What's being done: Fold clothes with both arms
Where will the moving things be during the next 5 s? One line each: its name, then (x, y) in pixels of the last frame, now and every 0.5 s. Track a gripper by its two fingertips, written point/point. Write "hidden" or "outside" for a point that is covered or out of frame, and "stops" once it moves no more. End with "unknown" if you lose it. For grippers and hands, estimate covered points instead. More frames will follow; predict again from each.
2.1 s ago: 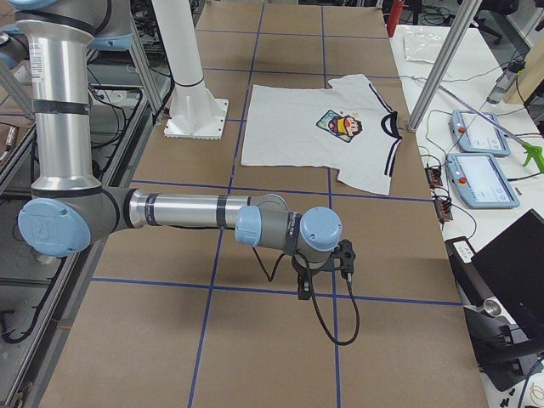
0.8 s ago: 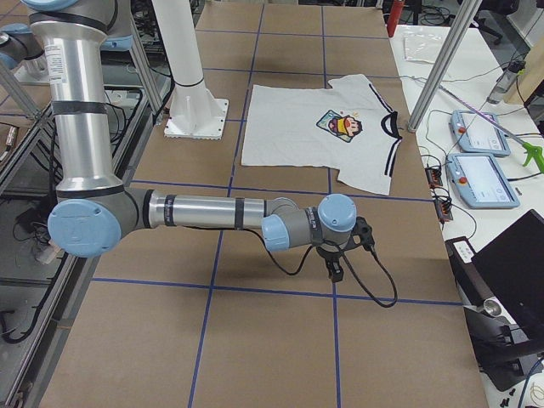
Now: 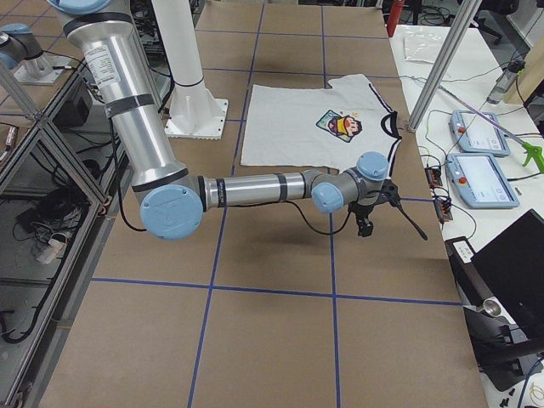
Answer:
robot's right gripper: (349, 215)/(359, 237) (357, 192)/(363, 211) (372, 175)/(379, 192) (380, 178)/(387, 195) (382, 185)/(389, 200) (384, 188)/(389, 198) (383, 189)/(388, 199) (383, 190)/(386, 198) (383, 191)/(386, 198) (386, 191)/(386, 192) (387, 176)/(388, 177)

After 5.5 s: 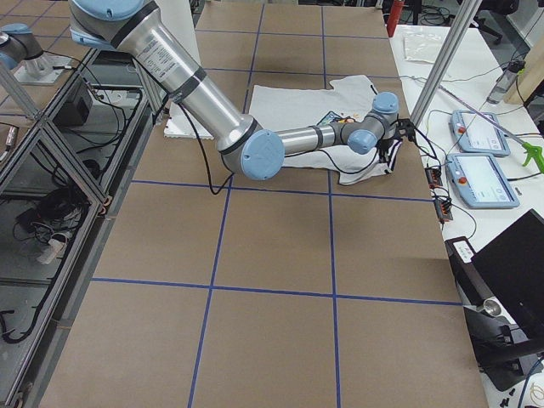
robot's left gripper: outside outside outside outside outside outside (335, 12)/(335, 17) (346, 36)/(348, 41) (363, 48)/(366, 55) (363, 67)/(367, 75) (361, 73)/(366, 79)
robot's right gripper: (379, 160)/(380, 161) (373, 147)/(373, 147) (379, 142)/(379, 143) (377, 143)/(378, 144) (377, 134)/(379, 143) (371, 119)/(374, 132) (356, 123)/(358, 139) (347, 124)/(348, 140) (341, 120)/(341, 138) stops

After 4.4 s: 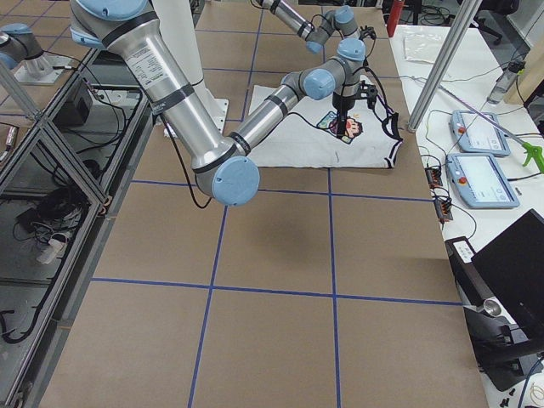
robot's left gripper: (363, 63)/(368, 70) (361, 72)/(366, 79) (362, 73)/(365, 79) (363, 74)/(365, 78) (364, 75)/(365, 78) (366, 76)/(366, 77) (369, 74)/(369, 74) (369, 72)/(369, 72) (366, 79)/(366, 79) (369, 90)/(370, 90) (377, 91)/(377, 91)

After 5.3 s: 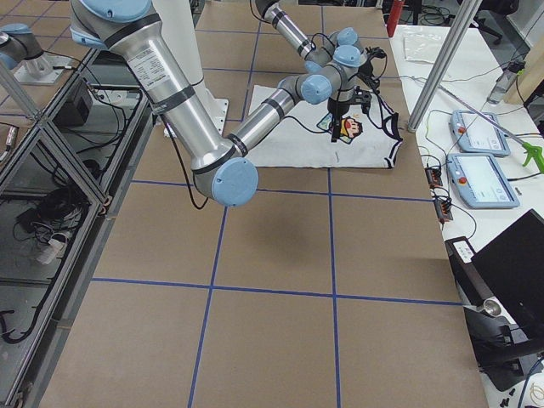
robot's left gripper: (378, 93)/(378, 93) (377, 94)/(379, 95) (372, 90)/(381, 95) (358, 87)/(364, 92) (336, 70)/(341, 75) (321, 50)/(322, 54) (318, 45)/(319, 49) stops
robot's right gripper: (333, 125)/(333, 142) (333, 125)/(333, 142) (332, 125)/(332, 142) (323, 121)/(323, 138) (306, 120)/(306, 137) (278, 134)/(278, 151) (256, 145)/(253, 161) (247, 152)/(244, 167) (244, 155)/(242, 168) stops

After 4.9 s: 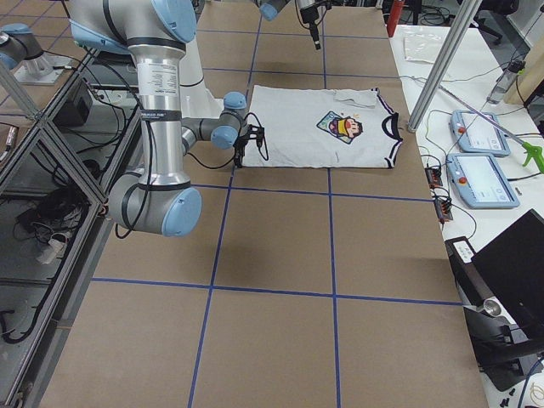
robot's left gripper: (318, 45)/(319, 49) (318, 46)/(319, 50) (318, 46)/(319, 50) (318, 46)/(319, 50) (318, 46)/(319, 50) (318, 46)/(319, 50) (318, 46)/(319, 50) (311, 46)/(313, 49) (279, 59)/(282, 63) (261, 75)/(264, 81) (257, 81)/(259, 88)
robot's right gripper: (242, 156)/(240, 167) (242, 159)/(240, 167) (242, 160)/(240, 167) (242, 161)/(240, 167) (242, 162)/(241, 168) (242, 163)/(241, 168) (241, 161)/(241, 162) (244, 155)/(244, 155) (247, 151)/(247, 152) (249, 148)/(249, 148) (251, 144)/(251, 145)

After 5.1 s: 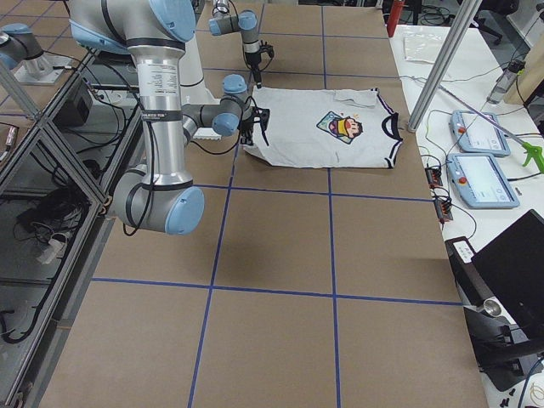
white cartoon-print T-shirt: (321, 127) (321, 127) (321, 127) (321, 127) (321, 127) (321, 127) (321, 126) (321, 124) (309, 123) (297, 122) (290, 122)
robot's left gripper: (257, 82)/(259, 89) (257, 83)/(259, 90) (256, 85)/(258, 91) (255, 87)/(257, 91) (255, 87)/(256, 91) (255, 88)/(256, 91) (256, 89)/(256, 89) (255, 81)/(255, 81) (237, 75)/(237, 75) (221, 68)/(221, 68) (228, 65)/(228, 65)
robot's right gripper: (251, 144)/(251, 144) (252, 144)/(252, 144) (253, 144)/(253, 144) (254, 143)/(254, 144) (255, 144)/(255, 144) (255, 144)/(255, 144) (255, 143)/(255, 144) (250, 137)/(250, 138) (227, 135)/(227, 136) (209, 129)/(209, 129) (225, 128)/(224, 129)

